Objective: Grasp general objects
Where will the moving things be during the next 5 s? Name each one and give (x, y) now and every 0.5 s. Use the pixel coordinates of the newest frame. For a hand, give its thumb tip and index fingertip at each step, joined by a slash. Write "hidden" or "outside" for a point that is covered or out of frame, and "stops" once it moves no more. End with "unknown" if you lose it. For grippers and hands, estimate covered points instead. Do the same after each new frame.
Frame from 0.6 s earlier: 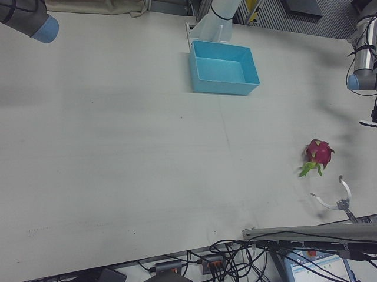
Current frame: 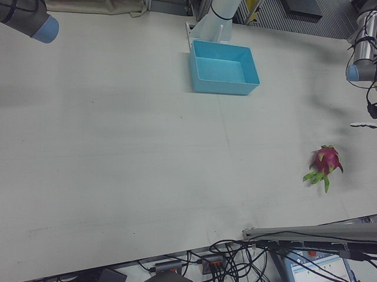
dragon fruit: (325, 164) (324, 162) (322, 160) (320, 160) (320, 159) (321, 158) (322, 157) (320, 152) (313, 145) (307, 137) (287, 116)
five-fingered robot hand: (351, 125)/(376, 159) (339, 127)/(357, 162) (325, 130)/(337, 165) (312, 131)/(321, 168) (313, 131)/(325, 170) (315, 133)/(328, 171) (316, 139)/(328, 171) (313, 138)/(323, 168) (307, 130)/(314, 160) (301, 122)/(305, 153) (284, 102)/(281, 129)

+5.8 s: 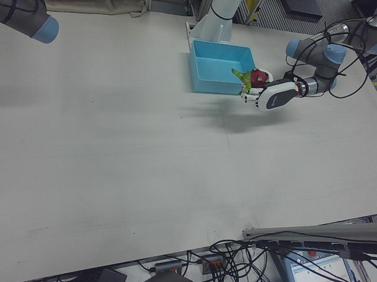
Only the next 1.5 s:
dragon fruit: (254, 79) (239, 65) (239, 56) (241, 44)
five-fingered robot hand: (255, 70)/(242, 89) (241, 56)/(226, 77) (240, 47)/(225, 65) (244, 35)/(224, 53)

